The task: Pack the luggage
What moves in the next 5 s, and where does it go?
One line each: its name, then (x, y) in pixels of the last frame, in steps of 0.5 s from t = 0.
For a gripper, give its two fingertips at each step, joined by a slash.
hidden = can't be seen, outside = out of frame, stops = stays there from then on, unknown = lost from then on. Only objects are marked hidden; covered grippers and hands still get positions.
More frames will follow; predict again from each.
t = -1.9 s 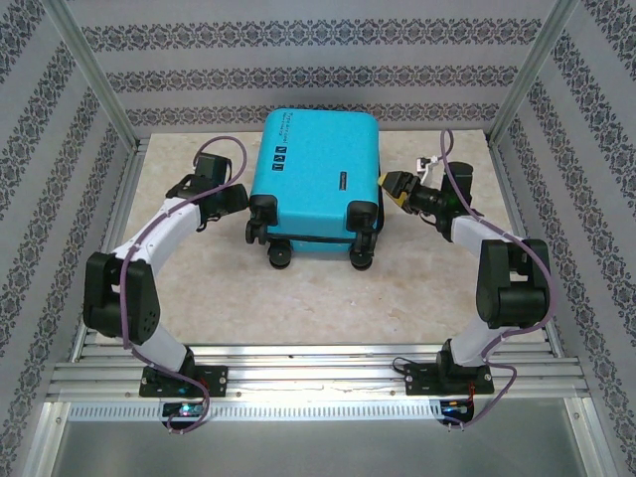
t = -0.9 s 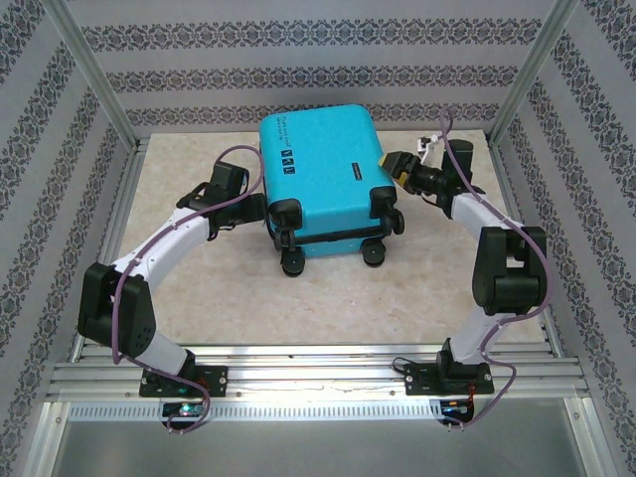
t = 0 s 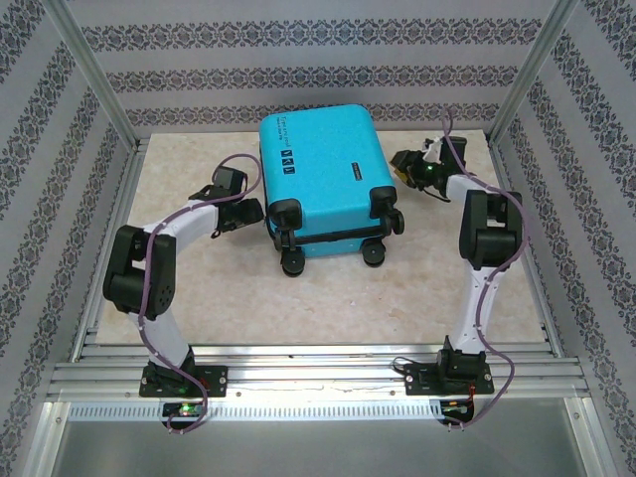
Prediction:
turquoise wheeled suitcase: (326, 184) (326, 189) (331, 201) (333, 206) (333, 206) (330, 205) (325, 203) (315, 201) (294, 200) (294, 199) (297, 196)
robot's left gripper: (236, 221)/(256, 214) (252, 240)/(272, 233) (283, 274)/(307, 271) (265, 235)/(293, 232) (220, 187)/(246, 178) (225, 177)/(244, 165) (239, 187)/(255, 176) (230, 200)/(245, 187) (194, 232)/(212, 217) (195, 222)/(215, 207) (196, 216)/(216, 202)
robot's right gripper: (390, 161)/(395, 170) (366, 156)/(373, 162) (354, 143)/(361, 148) (403, 124)/(412, 134) (451, 141)/(459, 155) (421, 190)/(432, 203) (393, 218)/(405, 229) (385, 198)/(394, 206) (357, 176)/(365, 184) (364, 177)/(374, 186) (364, 175)/(375, 184)

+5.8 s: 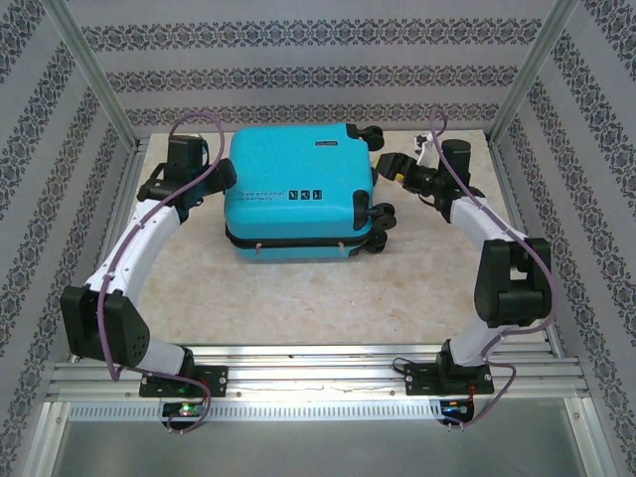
robot's left gripper: (198, 180)/(226, 171) (237, 157)/(268, 155) (299, 166)/(328, 171) (308, 160)/(337, 166) (309, 161)/(338, 167) (304, 174)/(333, 180) (299, 176)/(328, 181) (301, 177)/(330, 183) (285, 179)/(315, 185) (269, 190)/(300, 194) (267, 191)/(298, 194)
robot's right gripper: (376, 162)/(390, 171) (381, 205)/(402, 205) (342, 269)/(363, 263) (332, 261)/(353, 255) (328, 257)/(343, 254) (327, 252)/(339, 249) (328, 247)/(337, 247) (333, 245)/(336, 246) (333, 246)/(334, 246) (341, 247)/(341, 247) (349, 246)/(349, 246)

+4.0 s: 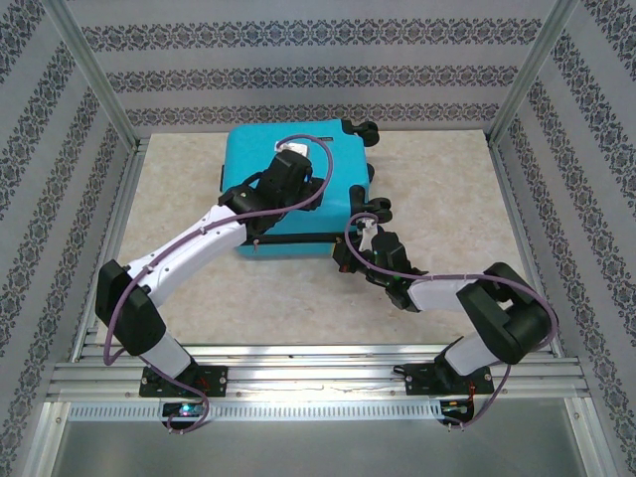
robot's left gripper: (284, 179)/(315, 185) (269, 190)/(300, 194) (267, 191)/(297, 194) (262, 189)/(293, 191) (263, 185)/(293, 190) (327, 164)/(348, 184) (375, 172)/(388, 197) (377, 187)/(385, 212) (376, 187)/(382, 215) (378, 188)/(383, 216) (379, 194)/(380, 211)
robot's right gripper: (333, 246)/(334, 246) (341, 247)/(341, 247) (349, 246)/(349, 246) (359, 243)/(359, 243) stops

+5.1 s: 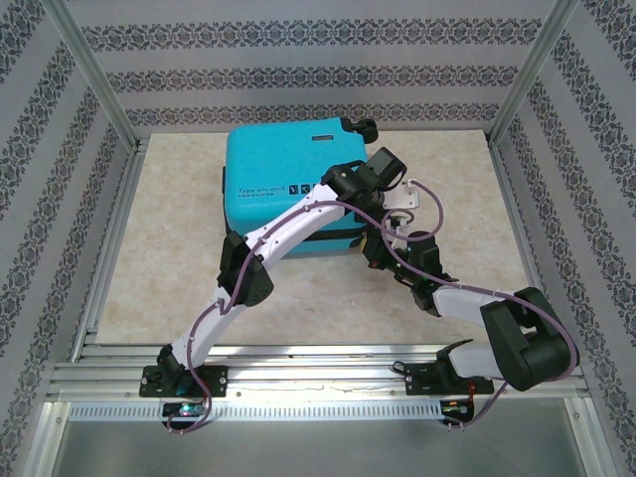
turquoise wheeled suitcase: (300, 187) (298, 188) (294, 192) (286, 197) (283, 200) (283, 201) (283, 201) (284, 201) (284, 201) (291, 193) (296, 185)
robot's left gripper: (380, 198)/(381, 210) (380, 197)/(381, 210) (371, 204)/(372, 218) (360, 214)/(362, 228) (354, 222)/(357, 236) (347, 226)/(351, 236) (340, 222)/(341, 226) (280, 211)/(291, 216) (214, 236)/(223, 235) (211, 222)/(219, 221) (212, 181)/(217, 180)
robot's right gripper: (363, 241)/(363, 241) (365, 241)/(366, 241) (365, 239)/(365, 239) (355, 244)/(356, 244) (353, 238)/(353, 238) (352, 233)/(352, 233) (356, 229)/(356, 229) (358, 226)/(358, 226) (355, 225)/(355, 225) (347, 229)/(347, 229) (339, 233)/(339, 233)

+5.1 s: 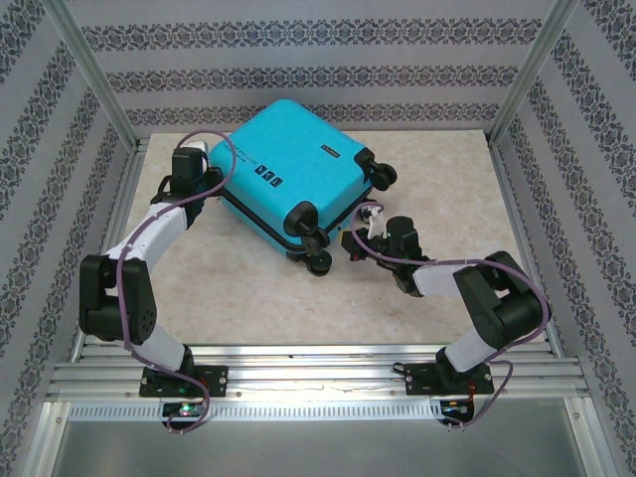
robot's left gripper: (208, 176)/(217, 175) (229, 205)/(252, 203) (280, 250)/(307, 246) (302, 241)/(334, 235) (314, 235)/(342, 230) (316, 233)/(335, 229) (307, 232)/(324, 228) (293, 230)/(308, 227) (290, 227)/(301, 225) (288, 225)/(298, 224) (279, 220)/(288, 220)

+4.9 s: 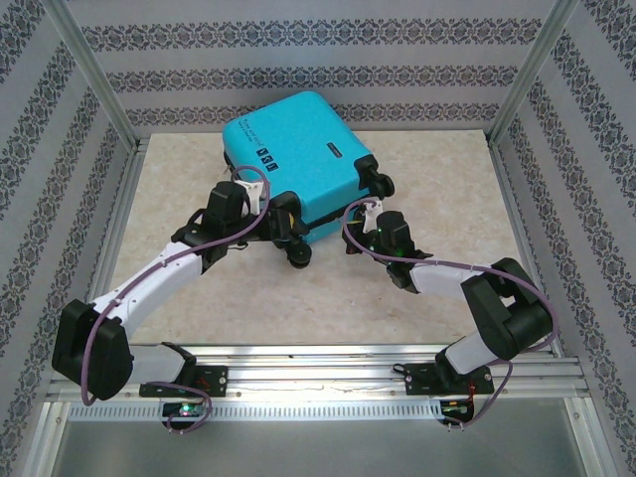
robot's left gripper: (280, 221)/(289, 220) (269, 223)/(288, 220) (272, 235)/(297, 227) (281, 234)/(305, 224) (296, 223)/(315, 215) (296, 224)/(308, 218) (290, 227)/(301, 221) (275, 231)/(286, 225) (241, 210)/(248, 206) (242, 213)/(264, 205) (255, 238)/(286, 237)
robot's right gripper: (345, 225)/(345, 225) (345, 224)/(345, 224) (344, 225)/(345, 225) (344, 225)/(344, 225) (345, 225)/(345, 225) (345, 225)/(345, 225) (355, 223)/(355, 223) (357, 223)/(357, 223) stops

